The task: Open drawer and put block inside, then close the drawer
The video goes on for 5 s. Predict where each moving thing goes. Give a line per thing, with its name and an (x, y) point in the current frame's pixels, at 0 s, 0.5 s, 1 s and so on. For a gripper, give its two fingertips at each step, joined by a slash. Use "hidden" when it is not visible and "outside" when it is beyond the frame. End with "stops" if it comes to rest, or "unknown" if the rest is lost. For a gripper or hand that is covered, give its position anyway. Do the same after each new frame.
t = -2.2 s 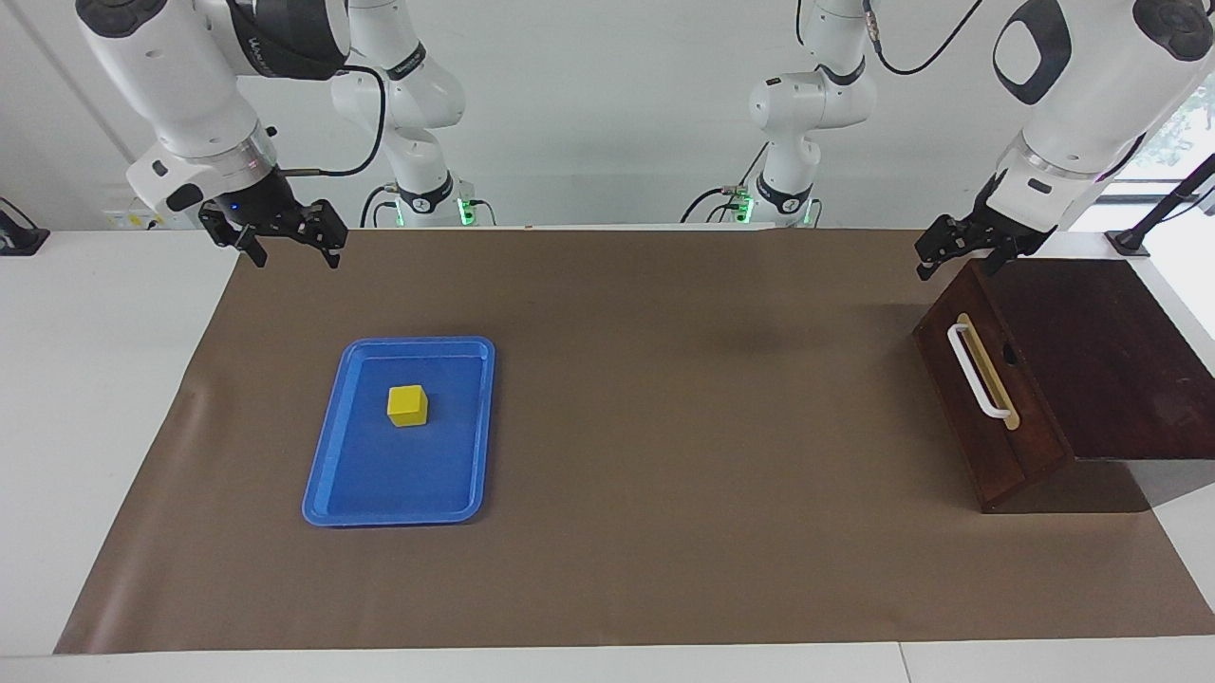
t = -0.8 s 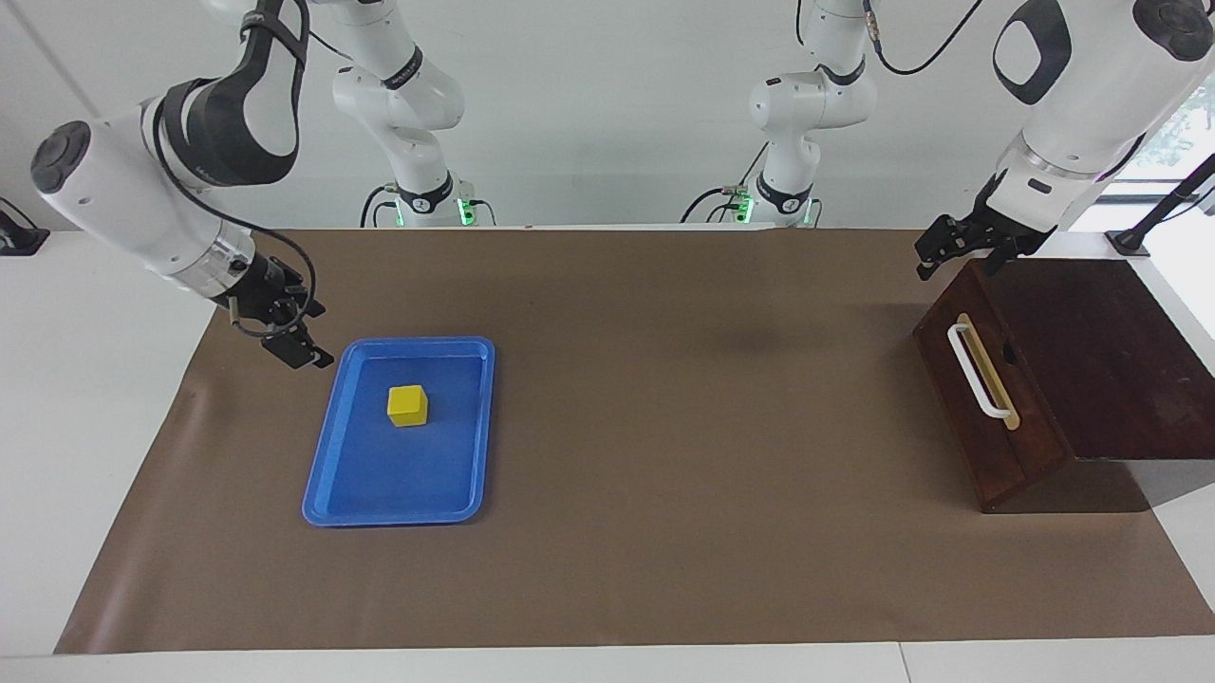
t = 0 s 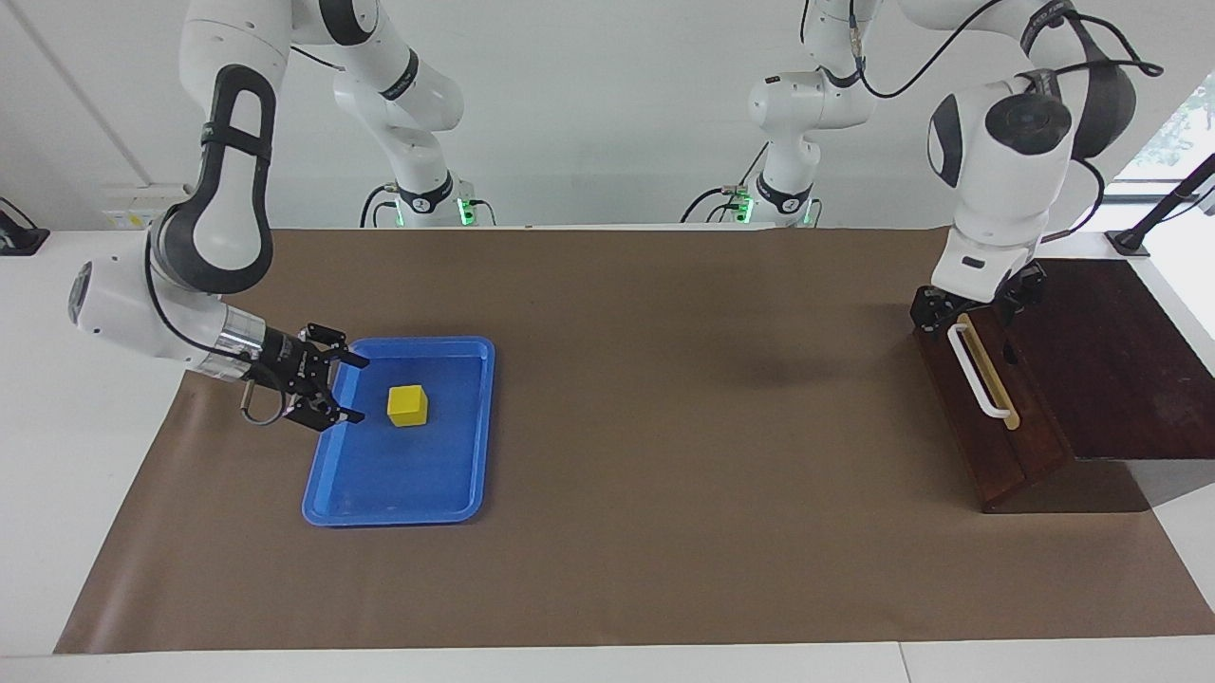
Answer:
yellow block: (406, 404) (406, 404) (406, 404) (406, 404) (406, 404) (406, 404) (407, 404) (409, 404) (418, 405) (456, 405) (576, 390)
wooden drawer with white handle: (1056, 379) (1056, 379) (1056, 379) (1047, 379) (1011, 379) (972, 378) (959, 378) stops
robot's left gripper: (937, 337)/(1003, 323) (942, 389)/(1005, 377) (932, 394)/(994, 383) (925, 403)/(985, 391) (866, 412)/(924, 398) (827, 411)/(883, 398) (822, 407)/(877, 392) (833, 381)/(885, 357) (849, 348)/(878, 309) (850, 347)/(848, 300) (794, 346)/(773, 296)
robot's right gripper: (367, 369)/(362, 419) (379, 381)/(373, 430) (394, 378)/(391, 424) (397, 382)/(393, 427) (401, 384)/(395, 428) (401, 384)/(396, 428) (404, 392)/(401, 422) (405, 395)/(403, 420) (411, 397)/(409, 424) (497, 392)/(498, 422) (603, 367)/(606, 397)

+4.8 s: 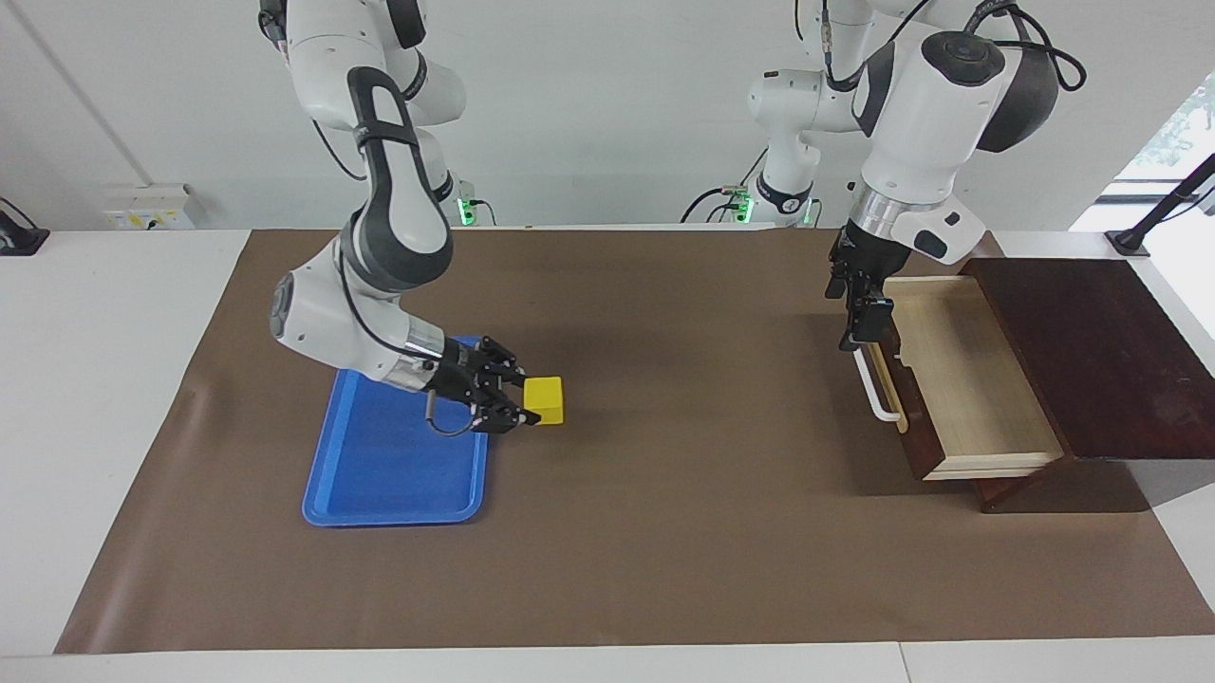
yellow block: (543, 400) (633, 372) (651, 368) (654, 371) (653, 372) (651, 373) (649, 376) (649, 376) (657, 372) (694, 355) (826, 326)
robot's left gripper: (831, 342)/(811, 294) (755, 381)/(732, 329) (692, 388)/(673, 339) (679, 397)/(661, 349) (669, 396)/(654, 349) (668, 397)/(653, 350) (664, 396)/(652, 358) (664, 394)/(656, 366) (662, 393)/(654, 365) (688, 381)/(679, 353) (839, 347)/(828, 316)
robot's right gripper: (577, 377)/(580, 406) (624, 362)/(629, 390) (640, 359)/(647, 386) (641, 361)/(647, 389) (641, 362)/(647, 390) (641, 363)/(647, 391) (642, 365)/(648, 393) (642, 365)/(648, 393) (641, 359)/(648, 397) (620, 356)/(626, 405) (514, 334)/(525, 381)

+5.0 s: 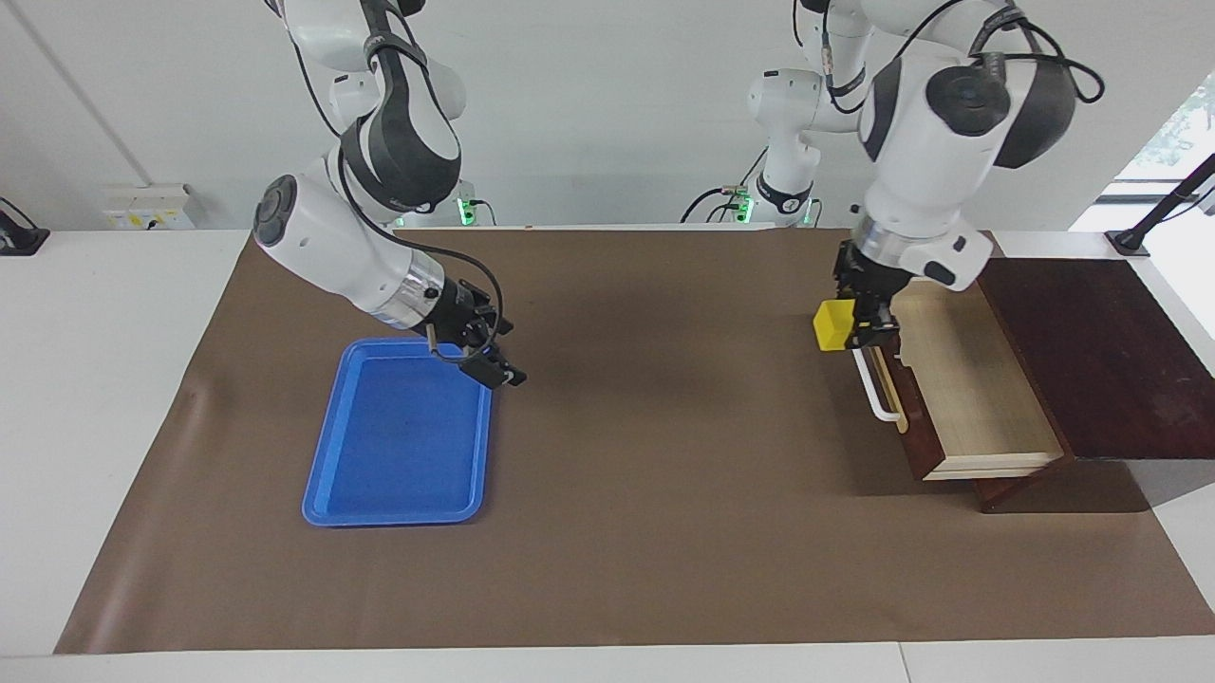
yellow block: (835, 324) (892, 339) (947, 353) (940, 356) (944, 359) (944, 372) (948, 372) (961, 370) hidden hidden hidden
wooden drawer with white handle: (959, 378) (959, 378) (959, 378) (959, 378) (959, 378) (959, 378) (962, 377) (981, 376) (1028, 379) (1056, 379) (1056, 379)
robot's left gripper: (851, 345)/(839, 314) (962, 346)/(951, 315) (960, 372)/(952, 344) (947, 375)/(939, 349) (959, 370)/(950, 334) (963, 367)/(948, 320) (878, 400)/(863, 351) (927, 402)/(908, 354) (987, 398)/(962, 351) (1009, 396)/(987, 349) (997, 371)/(1003, 326)
robot's right gripper: (508, 332)/(520, 378) (382, 298)/(404, 335) (293, 254)/(337, 277) (262, 261)/(324, 270) (264, 268)/(329, 271) (272, 276)/(339, 275) stops

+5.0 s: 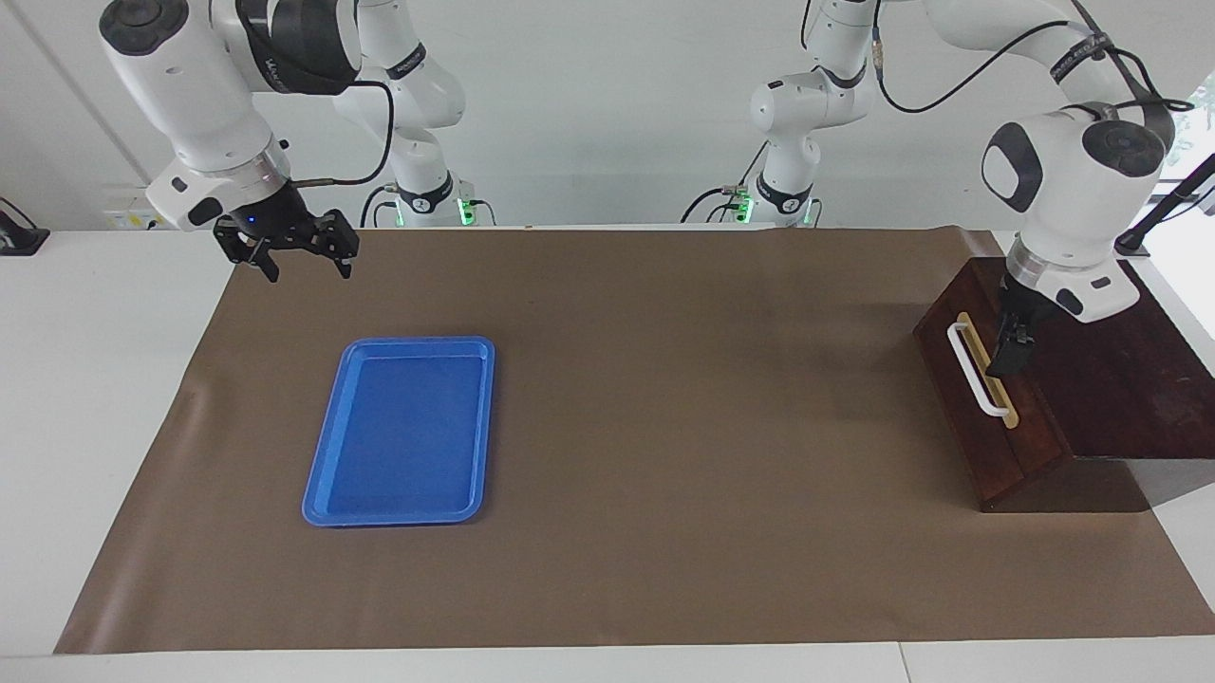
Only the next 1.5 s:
robot's left gripper: (998, 377)/(1001, 331) (943, 296)/(981, 270) (908, 268)/(966, 262) (900, 266)/(962, 265)

